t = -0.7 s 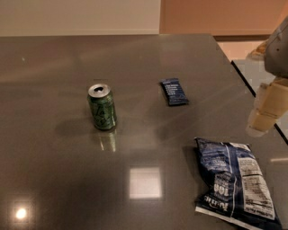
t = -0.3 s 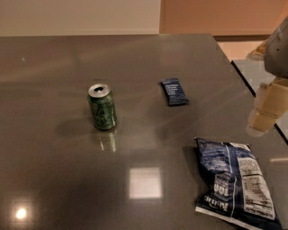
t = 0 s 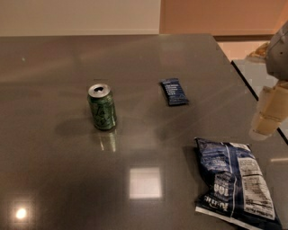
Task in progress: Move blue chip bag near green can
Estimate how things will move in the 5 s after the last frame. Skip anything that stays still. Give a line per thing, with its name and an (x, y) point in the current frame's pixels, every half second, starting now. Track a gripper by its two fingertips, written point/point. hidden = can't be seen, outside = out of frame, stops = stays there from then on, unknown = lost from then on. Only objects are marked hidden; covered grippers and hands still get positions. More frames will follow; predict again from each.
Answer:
blue chip bag: (234, 185) (234, 185) (234, 185) (234, 185) (234, 185) (234, 184) (233, 184) (230, 181) (228, 179) (221, 174) (205, 161)
robot gripper: (246, 59)/(256, 137) (238, 73)/(266, 156) (230, 94)/(272, 177) (224, 114)/(274, 197) (220, 123)/(271, 205) (217, 132)/(268, 209) (215, 141)/(263, 211) (217, 153)/(247, 197) (220, 157)/(235, 183) (216, 153)/(225, 168) (203, 139)/(208, 154)

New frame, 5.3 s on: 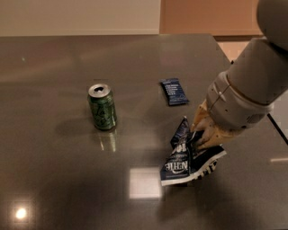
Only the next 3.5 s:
blue chip bag: (190, 155) (172, 150) (155, 146) (141, 140) (134, 134) (128, 129) (130, 134) (132, 140)
robot gripper: (191, 133)/(196, 148) (174, 129)/(179, 144) (158, 125)/(162, 139) (145, 121)/(149, 134) (137, 116)/(140, 129) (131, 111)/(133, 124) (128, 108)/(135, 127) (127, 107)/(137, 131)

